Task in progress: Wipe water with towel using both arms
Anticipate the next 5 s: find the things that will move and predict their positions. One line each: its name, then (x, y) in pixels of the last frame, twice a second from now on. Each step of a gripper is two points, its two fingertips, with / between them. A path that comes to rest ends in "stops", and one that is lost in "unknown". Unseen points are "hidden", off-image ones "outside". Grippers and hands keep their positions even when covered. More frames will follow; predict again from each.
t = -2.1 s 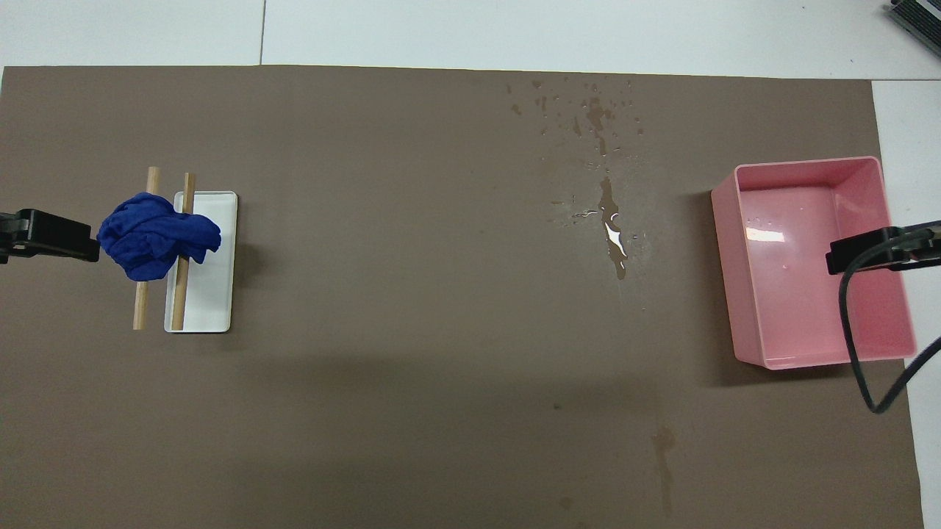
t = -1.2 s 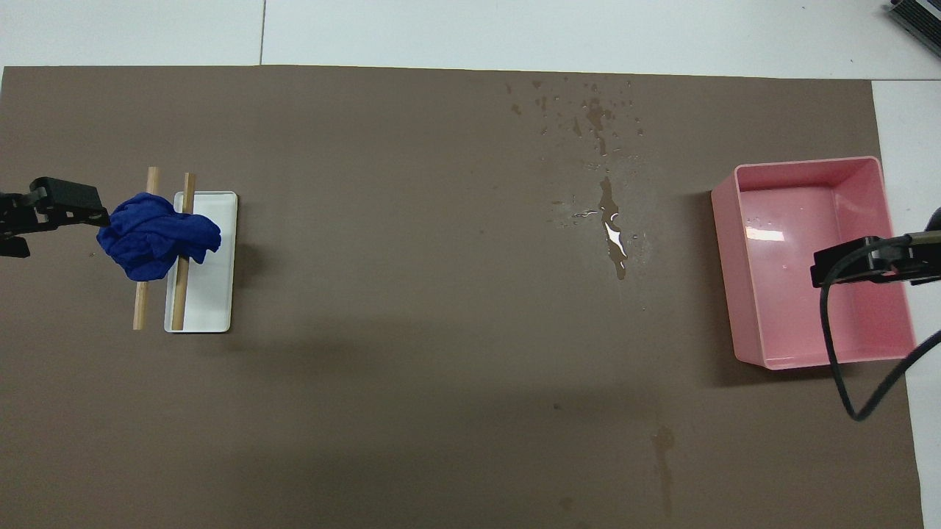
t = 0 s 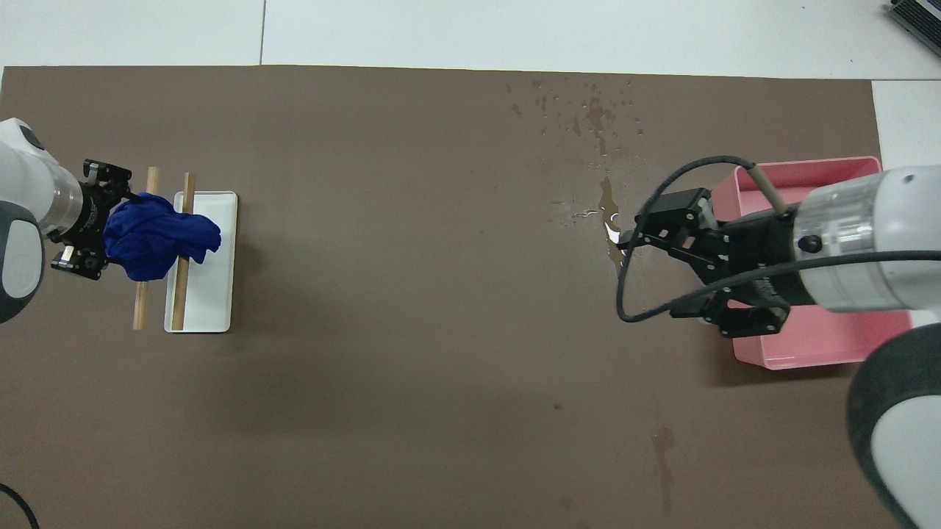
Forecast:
blue towel: (156, 235) (162, 238) (170, 235) (229, 210) (352, 269) (400, 308) (400, 304) (405, 308) (442, 349) (538, 350) (606, 332)
robot's left gripper: (128, 198)/(110, 256) (133, 215)/(123, 245) (143, 214)/(138, 229) (191, 192)/(189, 207) (329, 251)/(324, 266) (390, 292)/(385, 307) (392, 291)/(387, 306) (390, 289)/(385, 304) (391, 259)/(372, 313) (307, 196)/(269, 257) (234, 185)/(175, 227)
robot's right gripper: (674, 306)/(624, 244) (539, 319)/(517, 243) (481, 317)/(474, 240) (434, 322)/(428, 250) (425, 324)/(418, 253) (419, 324)/(413, 254) (415, 315)/(410, 262) (411, 293)/(410, 283) (437, 334)/(433, 326) (538, 353)/(530, 348) (653, 309)/(645, 308)

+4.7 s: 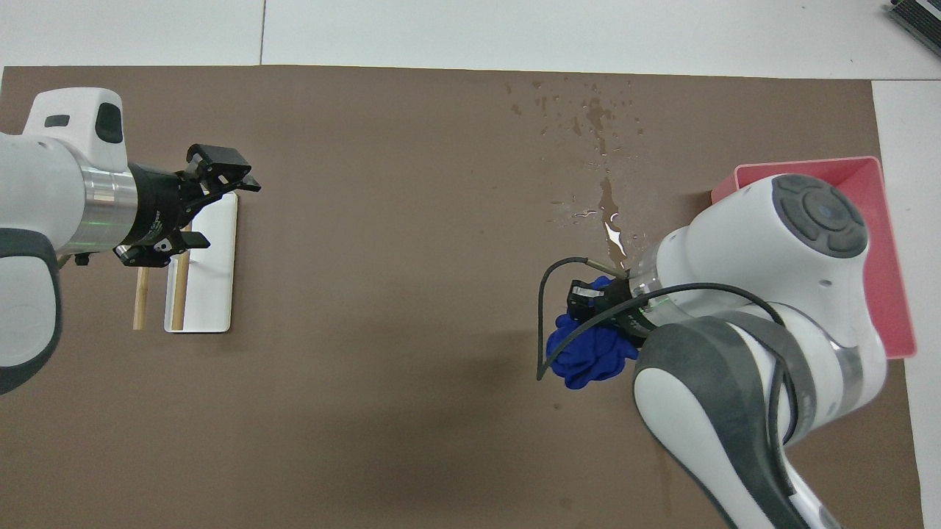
blue towel: (591, 344) (618, 323) (633, 301) (627, 268) (618, 226) (609, 192) (604, 179) (607, 191) (624, 242) (640, 289) (661, 315)
robot's left gripper: (250, 184)/(205, 237) (197, 192)/(129, 223) (111, 247)/(28, 248) (88, 254)/(4, 252) (62, 252)/outside (42, 255)/outside (57, 258)/outside (63, 259)/outside stops
robot's right gripper: (589, 332)/(581, 328) (648, 311)/(641, 310) (631, 291)/(624, 291) (627, 247)/(620, 247) (616, 203)/(609, 203) (599, 174)/(593, 174) (597, 163)/(591, 164) (601, 176)/(595, 176) (619, 231)/(614, 231) (633, 282)/(633, 282) (646, 317)/(646, 317)

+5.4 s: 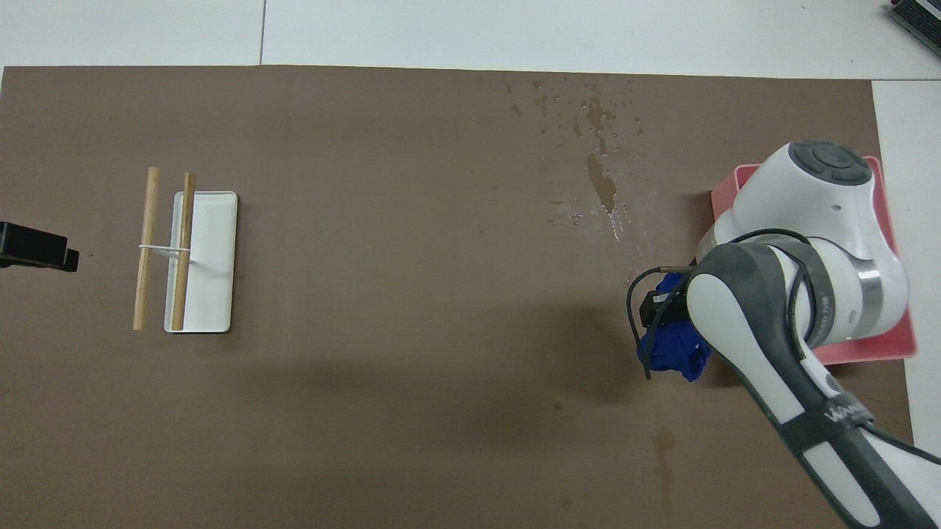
blue towel: (676, 332) (753, 329) (677, 293) (639, 257) (613, 215) (602, 168) (608, 145) (603, 147) (601, 160) (611, 174) (618, 203)
robot's right gripper: (672, 330)/(672, 330) (746, 328)/(746, 328) (671, 286)/(671, 286) (630, 263)/(630, 263) (603, 196)/(603, 196) (590, 144)/(590, 144) (605, 125)/(605, 125) (589, 135)/(589, 135) (583, 157)/(583, 157) (602, 177)/(602, 177) (608, 205)/(608, 205)

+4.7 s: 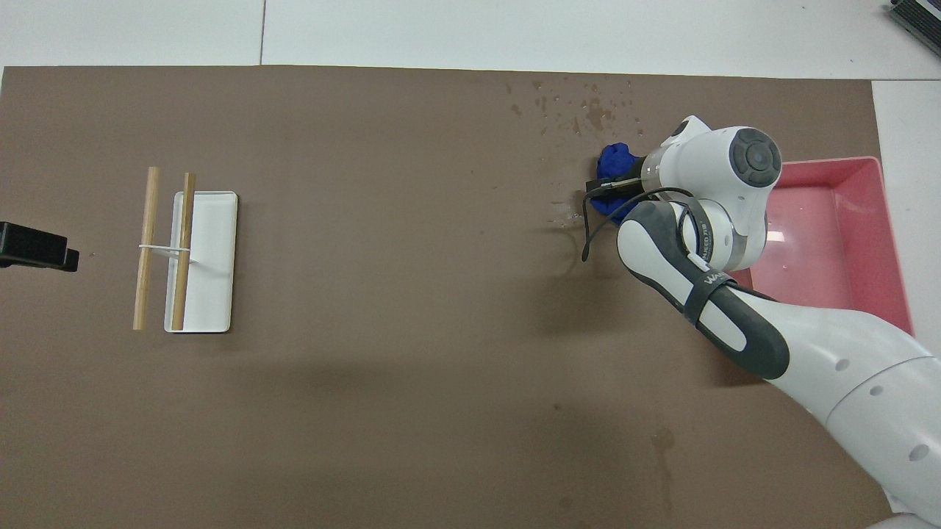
blue towel: (619, 185) (618, 217) (615, 239) (656, 253) (857, 282) (889, 287) (868, 296) (815, 306) stops
robot's right gripper: (609, 189)/(609, 189) (603, 218)/(603, 218) (585, 243)/(585, 243) (650, 248)/(650, 248) (862, 286)/(862, 286) (919, 283)/(919, 283) (879, 299)/(870, 302) (892, 260)/(834, 282) (867, 240)/(800, 267) (834, 240)/(767, 262) (804, 242)/(736, 263)

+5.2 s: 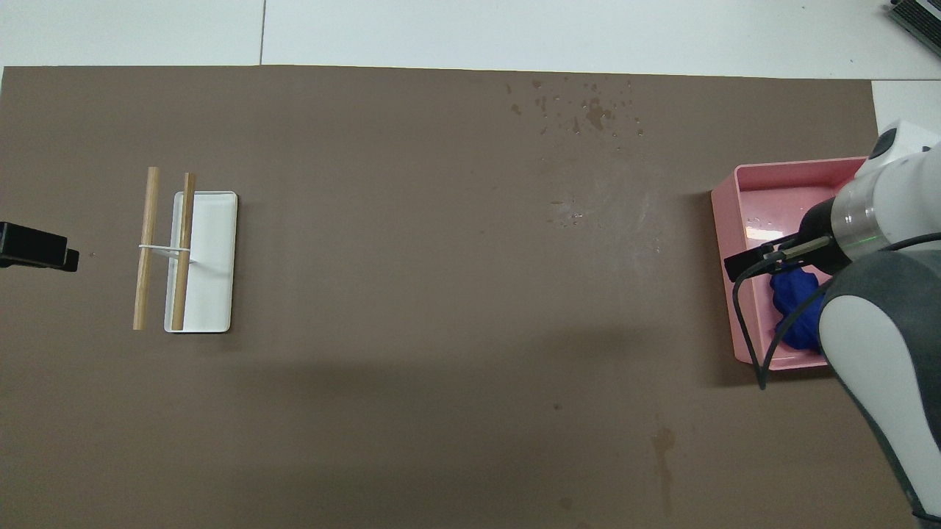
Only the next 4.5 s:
robot's right gripper: (800, 253)/(732, 271) (796, 257)/(727, 274) (799, 256)/(731, 272) (799, 245)/(730, 261) (796, 243)/(728, 259) (796, 244)/(728, 260) (799, 244)/(731, 259) (797, 245)/(729, 259) (799, 245)/(730, 258) (823, 237)/(753, 249)

